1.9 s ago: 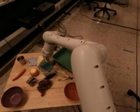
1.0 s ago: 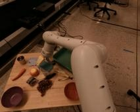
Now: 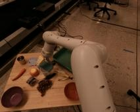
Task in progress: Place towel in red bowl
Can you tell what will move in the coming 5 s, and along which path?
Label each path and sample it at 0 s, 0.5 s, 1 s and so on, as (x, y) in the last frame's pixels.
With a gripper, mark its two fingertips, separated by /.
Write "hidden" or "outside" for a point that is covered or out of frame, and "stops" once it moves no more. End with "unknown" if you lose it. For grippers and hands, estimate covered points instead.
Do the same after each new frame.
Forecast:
robot's right gripper: (38, 66)/(49, 61) (38, 66)/(49, 61) (38, 59)/(48, 53) (36, 56)/(46, 49) (36, 56)/(46, 49) (31, 62)/(40, 52) (34, 59)/(42, 51) (33, 59)/(40, 52) (31, 61)/(38, 53) (30, 63)/(37, 54) (29, 64)/(36, 56)

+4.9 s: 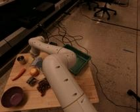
light blue towel: (36, 61) (36, 62) (36, 62) (36, 62) (36, 61) (37, 54) (41, 53) (44, 67) (47, 73) (51, 77) (54, 81)
robot's right gripper: (29, 64)/(36, 56) (29, 65)/(37, 57) (31, 66)/(37, 59) (34, 64)/(35, 62) (36, 59)/(36, 58) (36, 50)/(37, 49) (41, 49)/(41, 48) (42, 61)/(43, 61) (50, 70)/(51, 69) (50, 70)/(50, 69) (55, 77)/(56, 76)

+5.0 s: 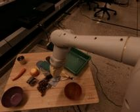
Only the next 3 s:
light blue towel: (54, 81) (64, 90) (75, 101) (79, 100) (78, 96) (76, 93) (75, 90)
robot's right gripper: (55, 77)/(56, 76) (66, 84)/(67, 84) (78, 95)/(79, 95) (82, 94)/(83, 94) (80, 86)/(81, 86) (74, 86)/(82, 85) (71, 85)/(83, 84)

